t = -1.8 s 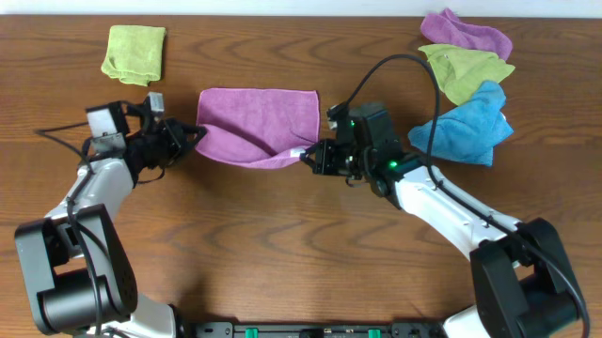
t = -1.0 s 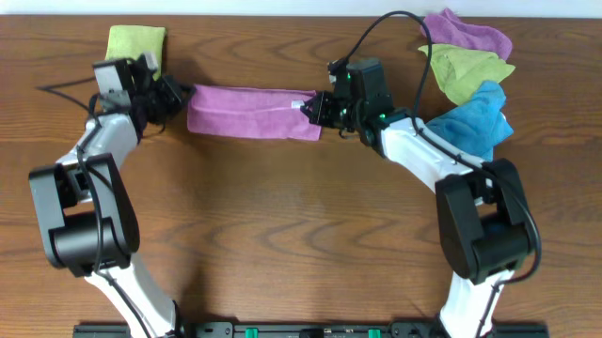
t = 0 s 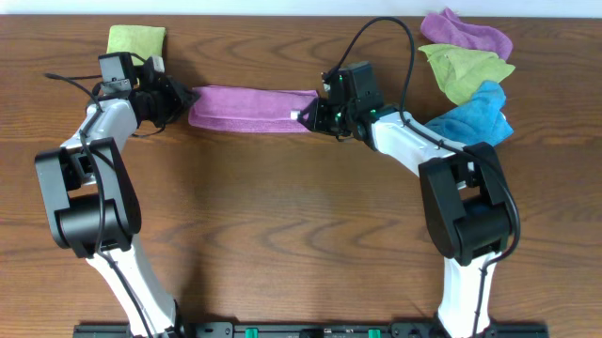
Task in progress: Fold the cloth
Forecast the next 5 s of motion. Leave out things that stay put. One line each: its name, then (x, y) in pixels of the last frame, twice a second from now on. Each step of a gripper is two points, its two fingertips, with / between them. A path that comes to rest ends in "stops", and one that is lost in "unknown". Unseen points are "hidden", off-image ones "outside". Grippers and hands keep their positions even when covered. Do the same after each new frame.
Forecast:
purple cloth: (254, 109) (255, 110) (255, 110) (255, 110) (255, 110) (255, 110) (258, 112) (280, 114) (291, 117) stops
robot's left gripper: (194, 99)/(198, 95) (176, 87)/(189, 77) (206, 68)/(212, 69) (204, 81)/(204, 81) (207, 91)/(207, 91) (211, 102)/(211, 101) (212, 117)/(212, 117) (244, 127)/(245, 127) (250, 128)/(251, 128) (240, 126)/(240, 126) (239, 125)/(240, 125)
robot's right gripper: (297, 117)/(305, 120) (298, 97)/(327, 103) (330, 93)/(330, 93) (319, 97)/(319, 97) (305, 95)/(305, 95) (303, 107)/(303, 107) (306, 119)/(306, 119) (335, 122)/(335, 122) (343, 125)/(343, 125) (331, 124)/(340, 122) (356, 93)/(375, 95)

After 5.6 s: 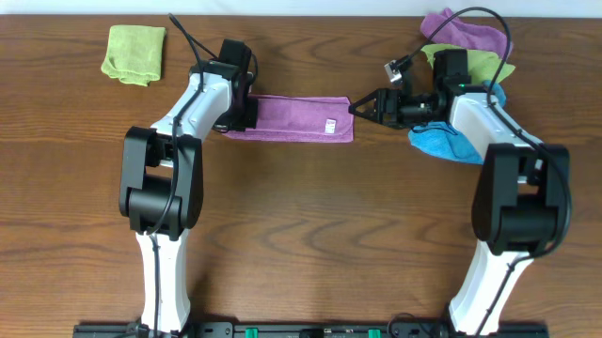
purple cloth: (289, 118) (289, 118) (289, 118) (287, 117) (283, 110) (284, 108) (271, 108) (262, 108) (255, 110) stops
robot's left gripper: (239, 125)/(240, 125) (239, 125)/(240, 125) (239, 125)/(240, 125) (239, 125)/(240, 125) (245, 128)/(245, 128) (243, 80)/(244, 80) (138, 60)/(139, 59) (130, 60)/(131, 60) (131, 63)/(132, 63) (132, 64)/(132, 63) (124, 66)/(125, 66)
robot's right gripper: (350, 109)/(363, 115) (352, 112)/(368, 121) (335, 111)/(349, 121) (333, 115)/(333, 115) (316, 89)/(316, 89) (332, 99)/(332, 99) (283, 94)/(283, 94) (268, 95)/(268, 95) (254, 108)/(254, 108) (232, 122)/(252, 108) (218, 121)/(242, 105)

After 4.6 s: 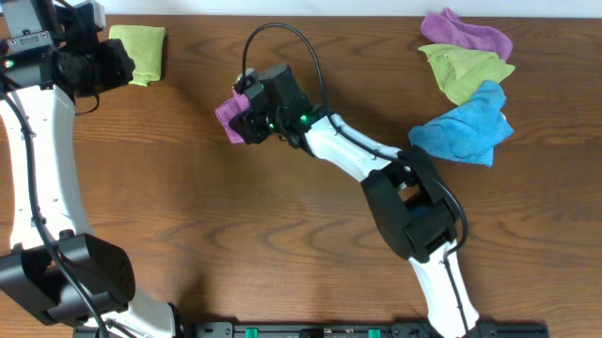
purple cloth: (254, 111) (254, 111) (254, 111) (254, 111) (254, 111) (254, 111) (246, 88) (232, 51) (206, 20) (130, 14) (129, 34)
robot's left gripper: (132, 64)/(132, 64) (120, 68)/(121, 68) (186, 123)/(211, 119) (217, 110)/(249, 103) (219, 121)/(239, 99) (210, 131)/(230, 107) (216, 132)/(237, 108) (251, 115)/(251, 115) outside (101, 7)/(101, 6) (131, 41)/(131, 40)
robot's right gripper: (227, 127)/(246, 112) (226, 109)/(253, 92) (343, 56)/(393, 36) (369, 71)/(421, 51) (370, 73)/(421, 53) (370, 73)/(421, 54) (370, 73)/(421, 53) (371, 75)/(421, 55) (372, 78)/(421, 59) (371, 77)/(420, 58) (367, 79)/(416, 62)

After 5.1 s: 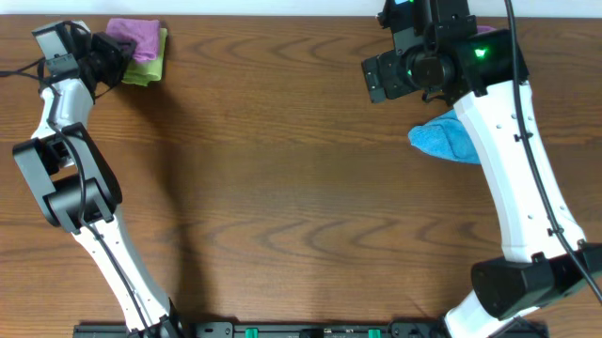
robot's left gripper: (133, 45)/(133, 45) (130, 85)/(135, 50) (96, 76)/(112, 41) (99, 89)/(154, 78) (105, 191)/(166, 184) (108, 217)/(168, 207) (108, 183)/(172, 184) (114, 200)/(166, 188) (123, 207)/(171, 194) stops
robot's right gripper: (367, 79)/(415, 62) (365, 79)/(413, 63) (367, 86)/(418, 69) (444, 137)/(516, 121) (438, 212)/(499, 200) (438, 217)/(499, 205) stops

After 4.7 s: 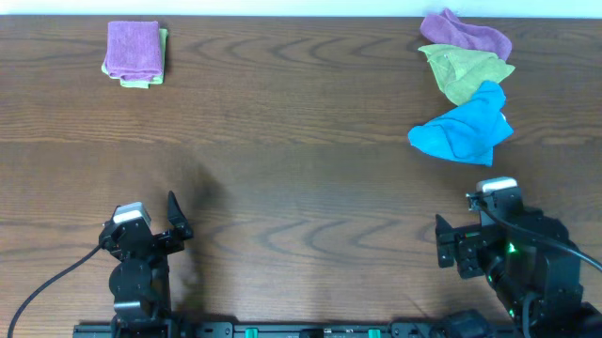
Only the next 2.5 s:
robot's right gripper: (438, 217)/(499, 205) (438, 216)/(500, 204) (445, 206)/(507, 201) (441, 205)/(496, 208) (446, 209)/(499, 215) (446, 209)/(499, 215)

